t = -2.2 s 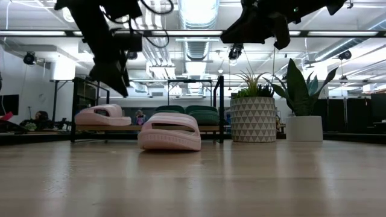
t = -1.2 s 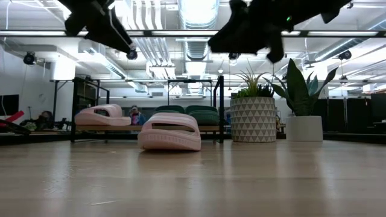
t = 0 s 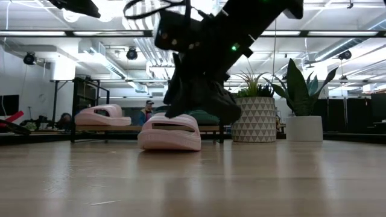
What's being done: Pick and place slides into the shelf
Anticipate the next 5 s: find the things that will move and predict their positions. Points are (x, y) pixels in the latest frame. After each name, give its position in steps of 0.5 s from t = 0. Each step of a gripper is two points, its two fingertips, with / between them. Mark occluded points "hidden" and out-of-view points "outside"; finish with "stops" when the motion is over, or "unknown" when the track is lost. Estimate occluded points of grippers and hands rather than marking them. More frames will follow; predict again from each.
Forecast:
pink slide sandal: (169, 132) (172, 130) (175, 128) (175, 127) (176, 126) (159, 83) (144, 57) (136, 63) (135, 78) (132, 93) (135, 102)
robot's left gripper: (100, 16)/(100, 11) (101, 24)/(101, 21) (101, 25)/(100, 22) (101, 25)/(101, 22) (100, 26)/(100, 23) (99, 23)/(98, 19) (95, 15)/(96, 7) (87, 6)/outside stops
robot's right gripper: (166, 111)/(164, 100) (173, 126)/(171, 114) (176, 116)/(175, 106) (175, 113)/(175, 107) (177, 111)/(177, 111) (160, 73)/(160, 73) (151, 26)/(151, 26) (146, 41)/(146, 41) (143, 60)/(143, 60) (138, 72)/(138, 72) (140, 88)/(140, 88)

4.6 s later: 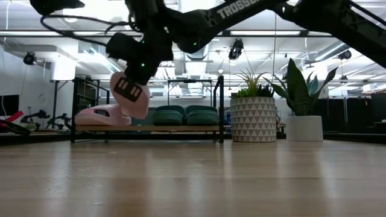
pink slide sandal: (130, 95) (136, 104) (133, 107) (130, 114) stops
robot's left gripper: (88, 8)/outside (88, 8)/outside (88, 8)/outside (88, 8)/outside (88, 7)/outside outside outside (101, 22)/(101, 22) (93, 45)/(93, 45) (92, 52)/(92, 52) (93, 54)/(93, 54)
robot's right gripper: (136, 75)/(136, 75) (141, 87)/(141, 87) (136, 90)/(136, 90) (131, 106)/(136, 100) (103, 80)/(113, 76) (116, 4)/(119, 5) outside outside (202, 2)/(202, 2) (206, 6)/(206, 6) (240, 35)/(240, 35)

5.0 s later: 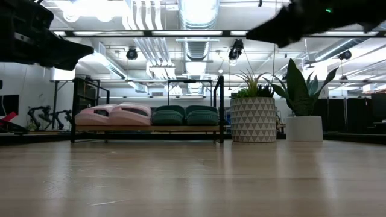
robot's right gripper: (240, 35)/(240, 35) (270, 38)/(270, 38) (297, 44)/(297, 44) (301, 59)/(301, 59) stops

